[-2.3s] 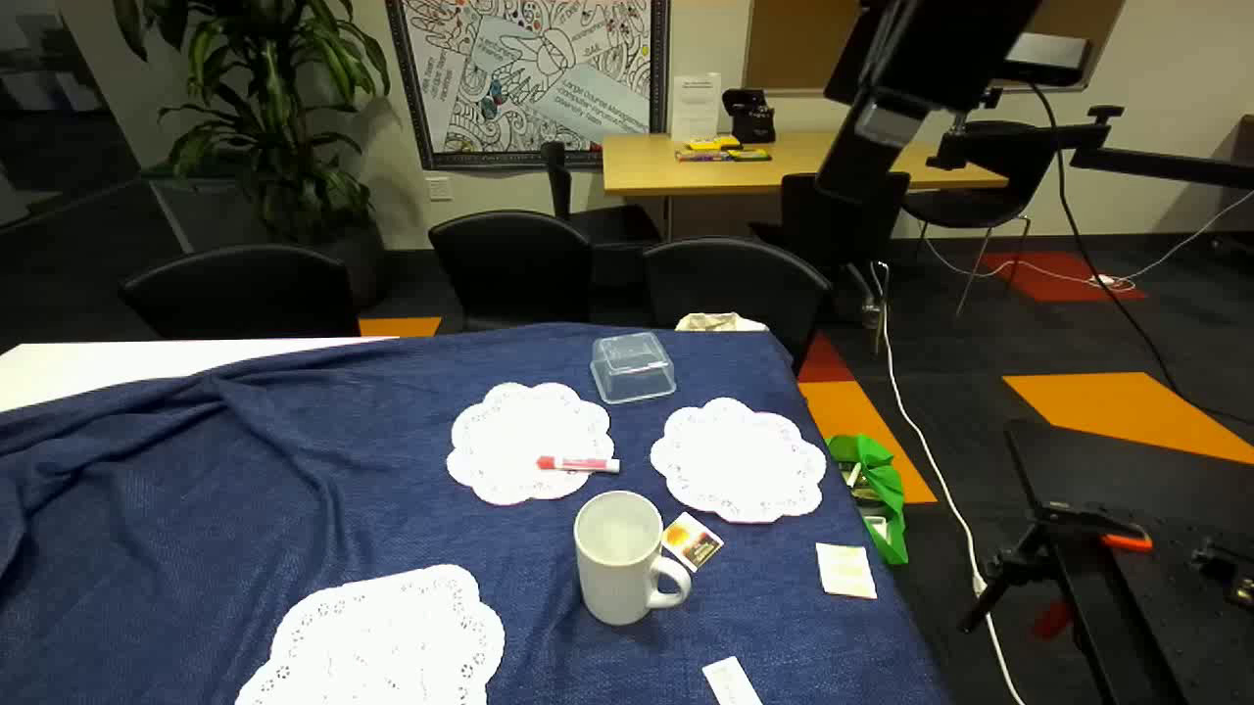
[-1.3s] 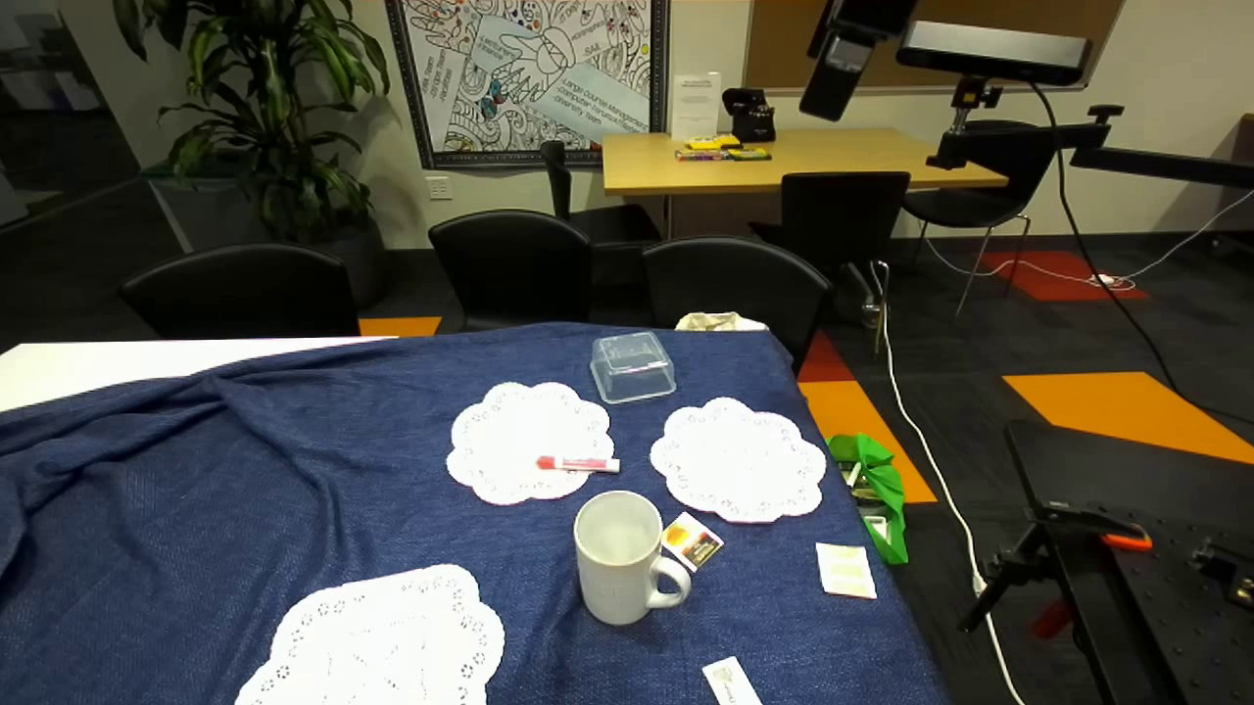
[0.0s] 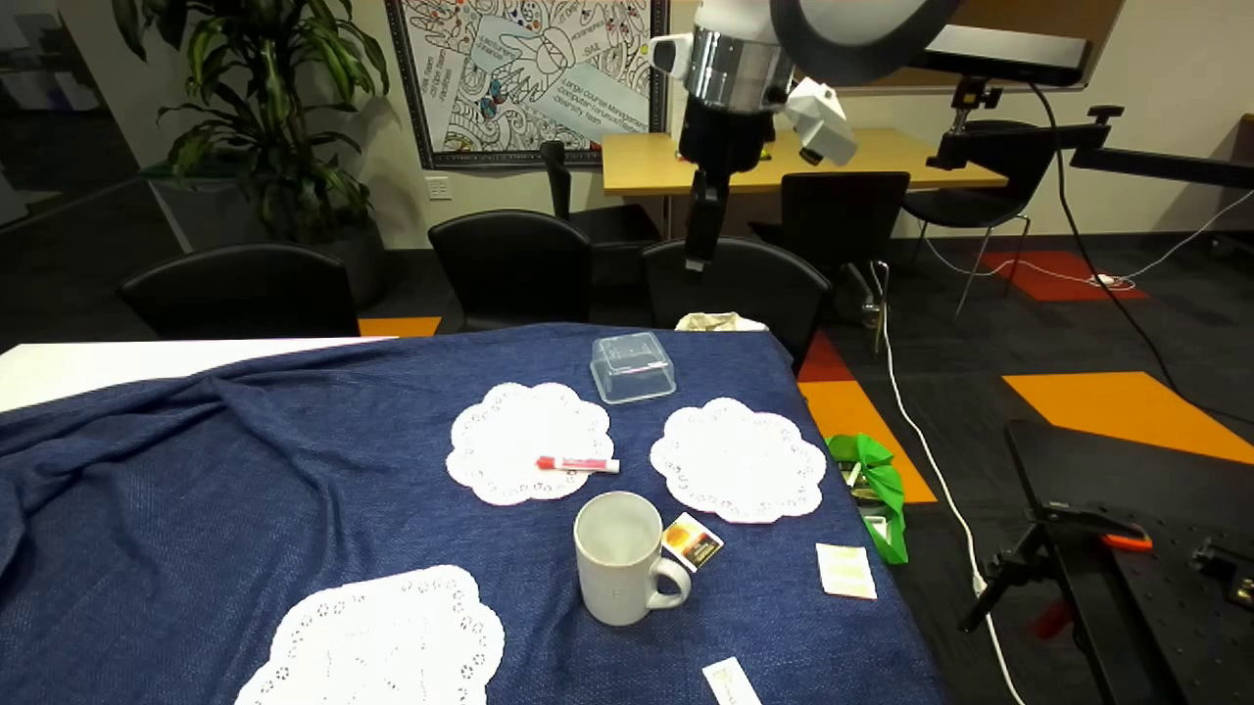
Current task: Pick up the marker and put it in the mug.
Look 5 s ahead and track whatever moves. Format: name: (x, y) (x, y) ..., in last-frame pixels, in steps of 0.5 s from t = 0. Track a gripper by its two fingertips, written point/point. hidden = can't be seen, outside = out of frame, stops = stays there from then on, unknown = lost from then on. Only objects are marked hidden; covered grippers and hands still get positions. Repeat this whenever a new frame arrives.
gripper: (693, 240)/(688, 283) (692, 277)/(687, 321) (689, 293)/(684, 338) (654, 337)/(648, 381) (631, 371)/(624, 414) (618, 401)/(612, 445) (604, 416)/(599, 461) (596, 425)/(591, 468) (596, 431)/(591, 475) (596, 444)/(593, 480) (598, 457)/(596, 478)

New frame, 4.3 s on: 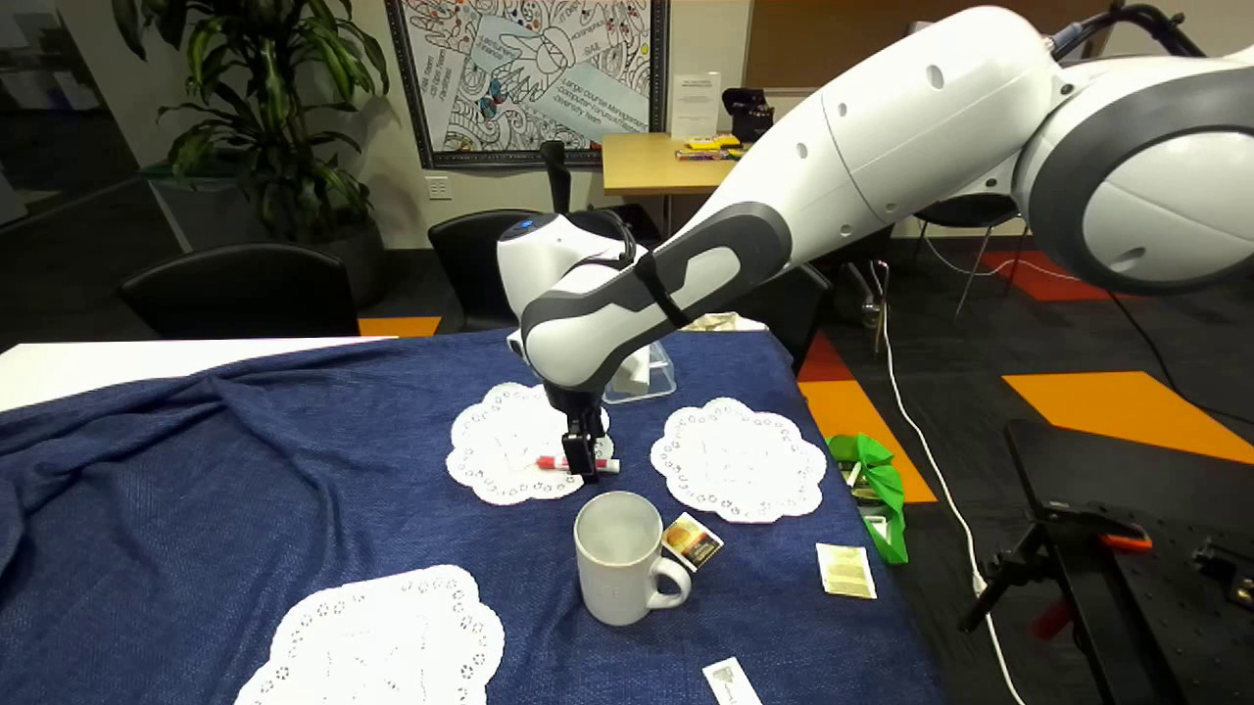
red and white marker: (578, 464) (578, 465) (574, 461) (559, 429) (553, 381) (583, 369) (621, 372) (615, 379) (599, 378) (576, 375) (566, 382)
gripper: (596, 437)/(592, 479) (597, 452)/(595, 479) (595, 462)/(594, 472) (574, 427)/(572, 436) (571, 376)/(569, 386) (606, 368)/(605, 378) (646, 369)/(645, 378) (636, 377)/(637, 386) (617, 378)/(623, 385) (592, 380)/(602, 384) (581, 391)/(592, 395)

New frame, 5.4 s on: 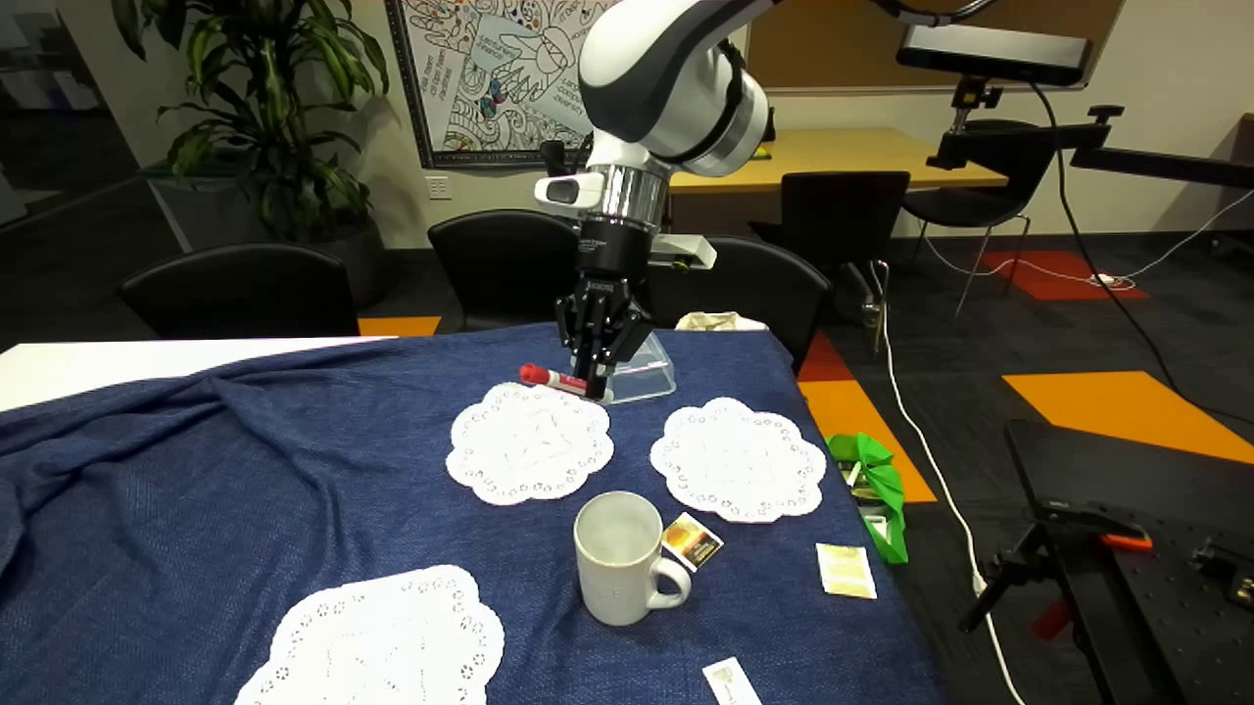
red and white marker: (566, 384) (567, 389) (577, 413) (612, 427) (624, 462) (636, 497) (625, 523) (614, 543) (606, 549) (614, 546) (621, 545)
gripper: (580, 392)/(592, 397) (577, 402)/(590, 406) (577, 429)/(592, 435) (611, 446)/(629, 450) (626, 478)/(645, 482) (630, 516)/(649, 521) (619, 518)/(638, 524) (595, 515)/(653, 534) (586, 498)/(667, 525) (588, 464)/(675, 492) (593, 421)/(692, 451)

